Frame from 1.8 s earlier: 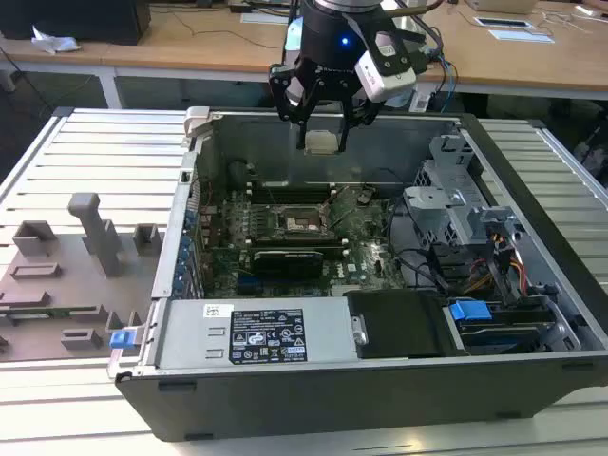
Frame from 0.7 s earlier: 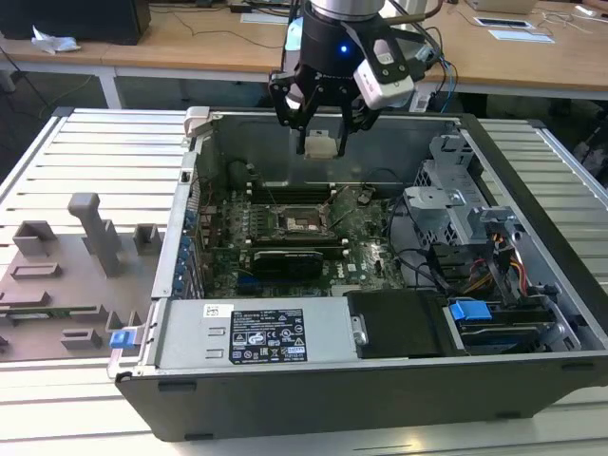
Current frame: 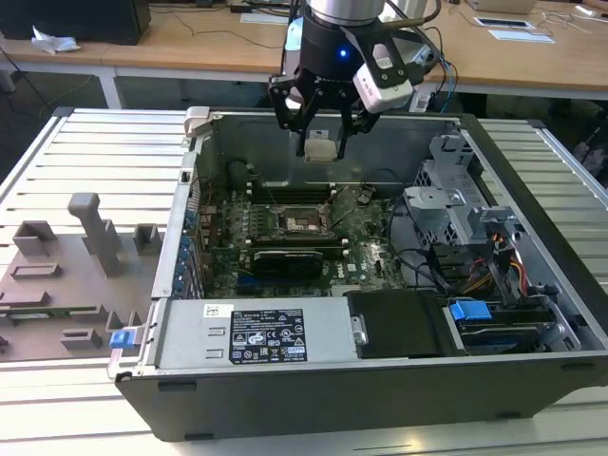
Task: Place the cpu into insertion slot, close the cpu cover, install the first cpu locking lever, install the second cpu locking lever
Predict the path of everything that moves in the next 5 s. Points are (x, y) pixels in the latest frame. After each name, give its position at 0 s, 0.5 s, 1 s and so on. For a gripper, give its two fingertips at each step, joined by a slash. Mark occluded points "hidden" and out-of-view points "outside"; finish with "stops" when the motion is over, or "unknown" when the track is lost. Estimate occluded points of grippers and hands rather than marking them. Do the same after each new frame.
silver CPU chip: (320, 150) (320, 152) (320, 154) (320, 156) (319, 157) (319, 159) (319, 162) (318, 164) (318, 166) (318, 169) (317, 171)
gripper: (336, 157)/(303, 156) (336, 159)/(303, 158) (335, 161)/(303, 160) (335, 163)/(303, 162) (335, 164)/(302, 163) (335, 166)/(302, 165) (334, 168)/(302, 167) (334, 170)/(302, 169) (334, 173)/(302, 172) stops

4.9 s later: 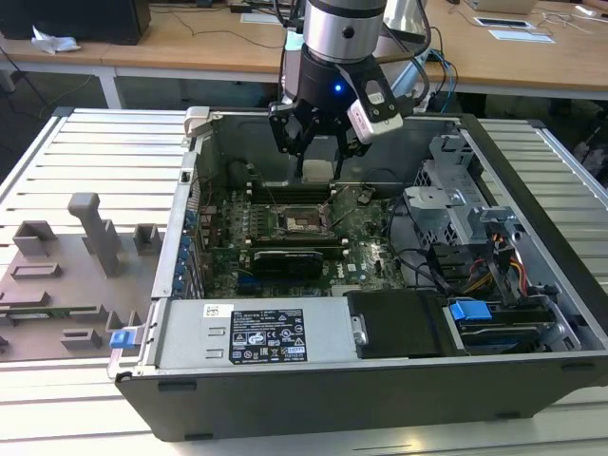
silver CPU chip: (317, 171) (317, 173) (317, 176) (315, 180) (313, 185) (311, 189) stops
gripper: (333, 177)/(301, 176) (333, 179)/(301, 178) (332, 184)/(301, 183) (331, 187)/(300, 186) (327, 191)/(297, 190) (325, 196)/(296, 195) stops

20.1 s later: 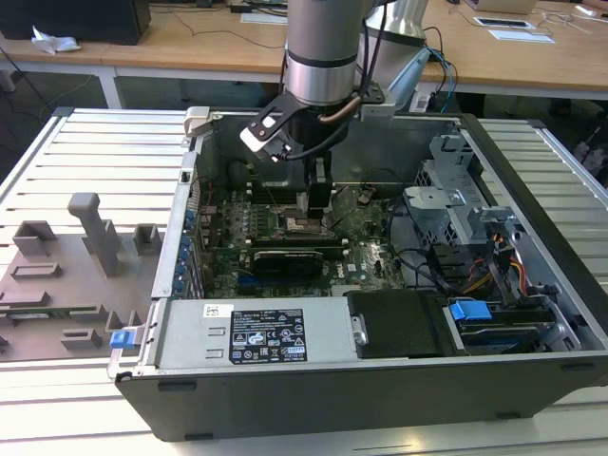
silver CPU chip: (312, 203) (311, 206) (311, 208) (311, 209) (311, 211) (310, 213) (309, 214) (308, 215) stops
gripper: (315, 218)/(313, 197) (314, 221)/(312, 200) (314, 222)/(312, 202) (314, 224)/(312, 203) (314, 225)/(312, 205) (313, 228)/(311, 207) (311, 227)/(309, 207) (309, 227)/(307, 207) stops

